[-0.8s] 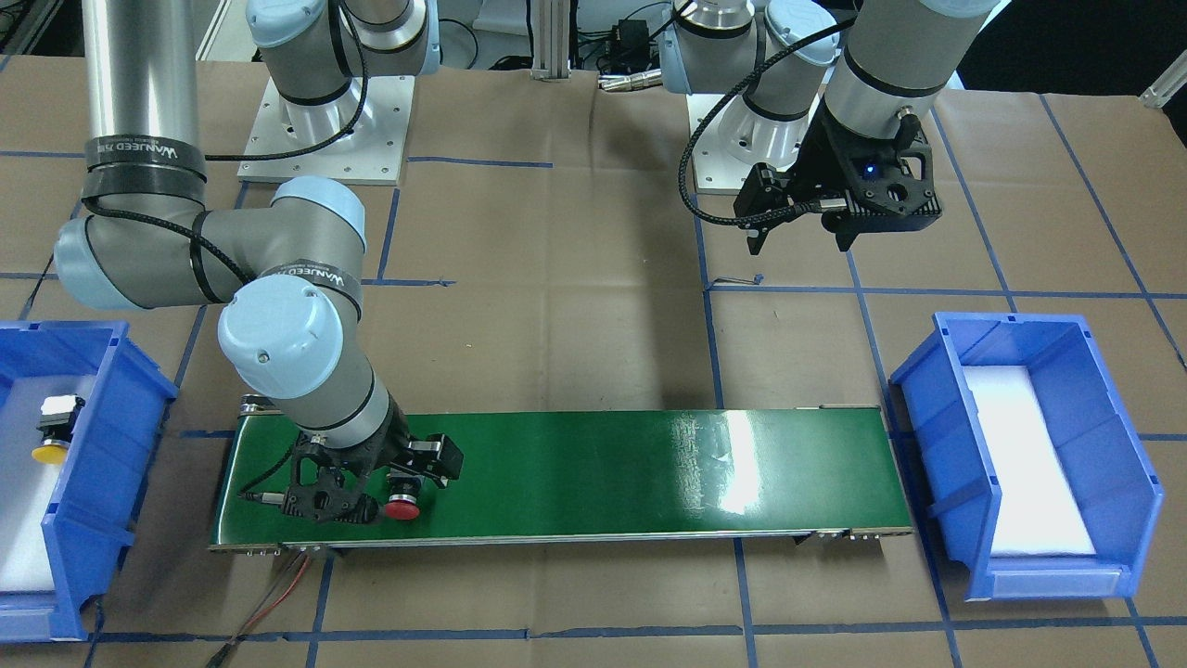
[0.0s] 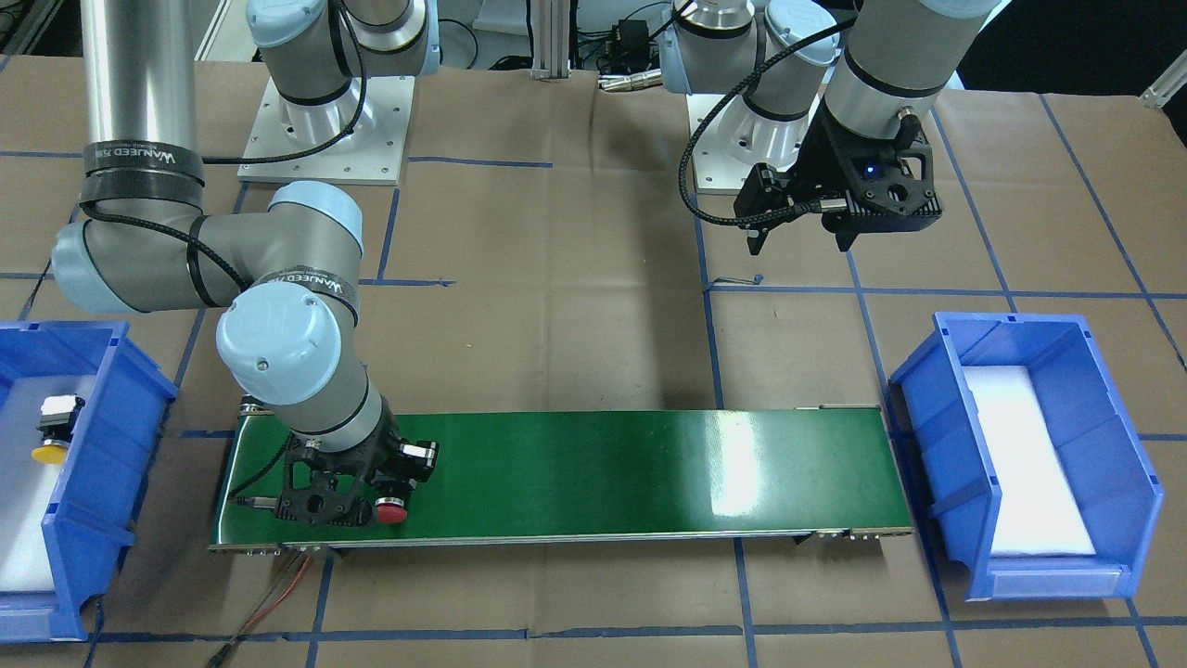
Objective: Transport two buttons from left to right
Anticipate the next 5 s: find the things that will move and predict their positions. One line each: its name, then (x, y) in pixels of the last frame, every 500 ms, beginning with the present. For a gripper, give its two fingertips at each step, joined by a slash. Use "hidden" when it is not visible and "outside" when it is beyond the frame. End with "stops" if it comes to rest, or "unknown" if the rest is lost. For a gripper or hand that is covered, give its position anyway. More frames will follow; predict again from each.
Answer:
red push button: (389, 501) hidden hidden hidden hidden hidden (19, 527) (21, 532) stops
robot's right gripper: (408, 479)/(376, 475) (318, 475)/(280, 472) (35, 439)/outside outside outside (7, 518)/outside (36, 516)/(1, 516) (32, 521)/outside (28, 531)/outside outside (7, 438)/outside

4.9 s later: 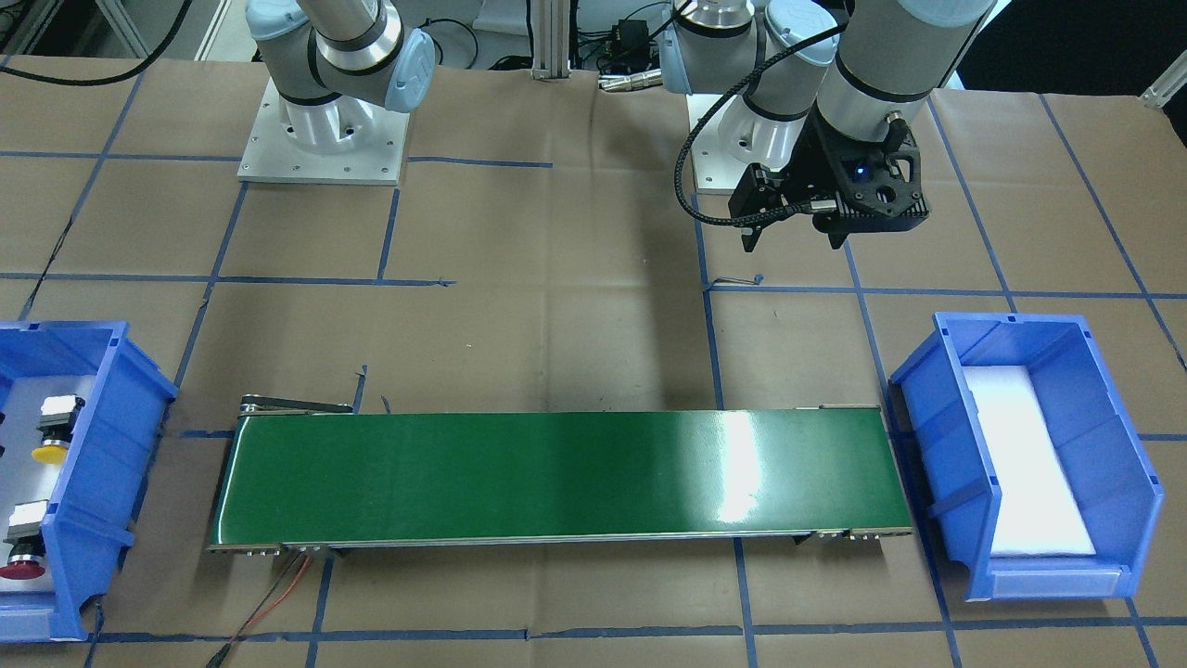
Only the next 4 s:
robot's right gripper: outside (166, 332)/(55, 334) (316, 234)/(207, 242) (337, 195)/(236, 200) (338, 198)/(236, 203) stops

